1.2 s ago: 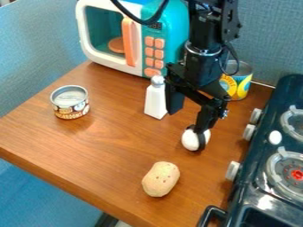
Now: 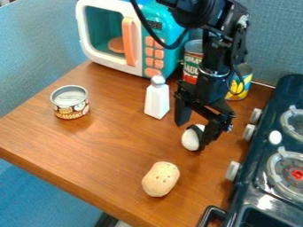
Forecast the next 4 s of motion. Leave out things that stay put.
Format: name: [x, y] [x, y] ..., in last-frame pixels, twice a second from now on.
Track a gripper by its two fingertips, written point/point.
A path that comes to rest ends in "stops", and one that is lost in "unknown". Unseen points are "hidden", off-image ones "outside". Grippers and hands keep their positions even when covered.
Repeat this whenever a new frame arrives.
white toy sushi with black band: [196, 138] [201, 139] [204, 141] [190, 128] [125, 126] [83, 121] [80, 122] [80, 126] [80, 129]
black robot gripper: [179, 125]/[205, 144] [184, 136]/[209, 154] [185, 145]/[206, 160] [174, 136]/[193, 148] [108, 137]/[128, 147] [67, 133]/[87, 140] [62, 135]/[84, 141] [59, 140]/[85, 146] [58, 143]/[86, 148]

